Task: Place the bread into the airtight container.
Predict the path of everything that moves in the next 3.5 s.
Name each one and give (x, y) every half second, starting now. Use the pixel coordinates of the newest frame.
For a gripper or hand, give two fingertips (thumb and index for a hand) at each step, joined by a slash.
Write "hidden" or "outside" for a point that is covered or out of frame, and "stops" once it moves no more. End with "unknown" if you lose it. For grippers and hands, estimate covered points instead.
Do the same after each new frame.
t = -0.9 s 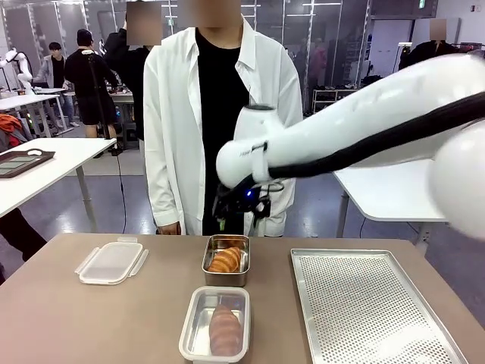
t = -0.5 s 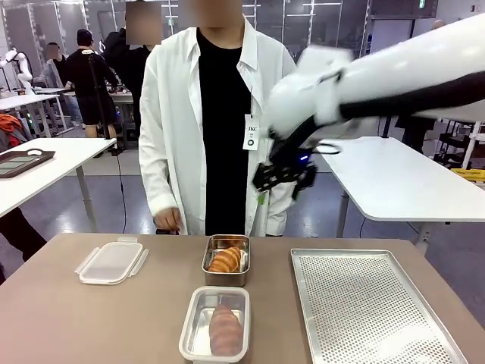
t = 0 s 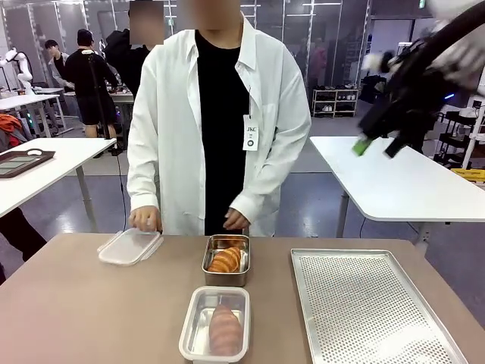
translucent plastic lid: (130, 246) (199, 195) (216, 231) (226, 253) stops
hand on the left: (160, 230)/(152, 230) (191, 171)/(186, 174) (205, 217)/(191, 221) (212, 245)/(195, 253) (213, 250)/(207, 262) (227, 259)/(226, 277) (207, 244)/(206, 256) (188, 229)/(185, 234)
hand on the right: (226, 216)/(224, 226) (207, 192)/(205, 198) (230, 229)/(240, 238) (243, 252)/(259, 266) (241, 249)/(247, 272) (235, 234)/(234, 242) (270, 223)/(273, 231) (305, 213)/(312, 219)
robot's right gripper: (386, 157)/(356, 153) (465, 136)/(433, 131) stops

